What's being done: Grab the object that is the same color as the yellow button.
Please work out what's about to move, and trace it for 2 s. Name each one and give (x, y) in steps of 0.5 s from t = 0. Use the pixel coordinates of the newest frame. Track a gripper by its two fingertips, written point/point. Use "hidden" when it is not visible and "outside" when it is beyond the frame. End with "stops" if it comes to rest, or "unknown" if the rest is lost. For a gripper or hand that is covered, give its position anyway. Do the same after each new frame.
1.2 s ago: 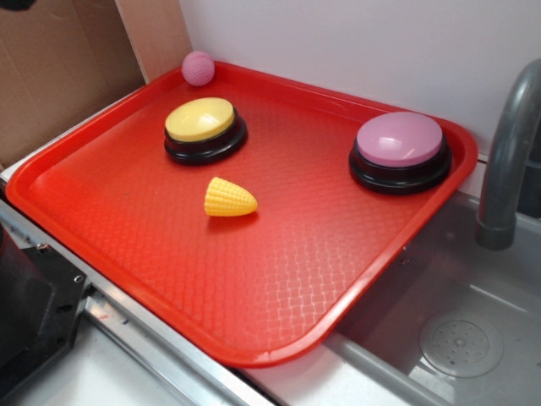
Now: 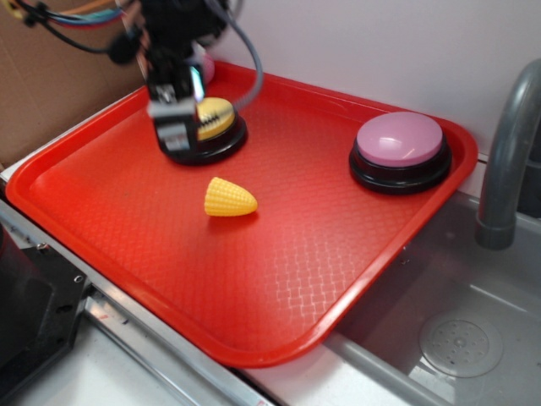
yellow toy corn: (228, 199) (228, 199) (229, 197) (212, 151) (195, 105)
robot's right gripper: (195, 103)/(191, 141) (254, 162)/(232, 202) (259, 190)/(233, 225) (255, 195)/(235, 220) (211, 123)/(204, 143)

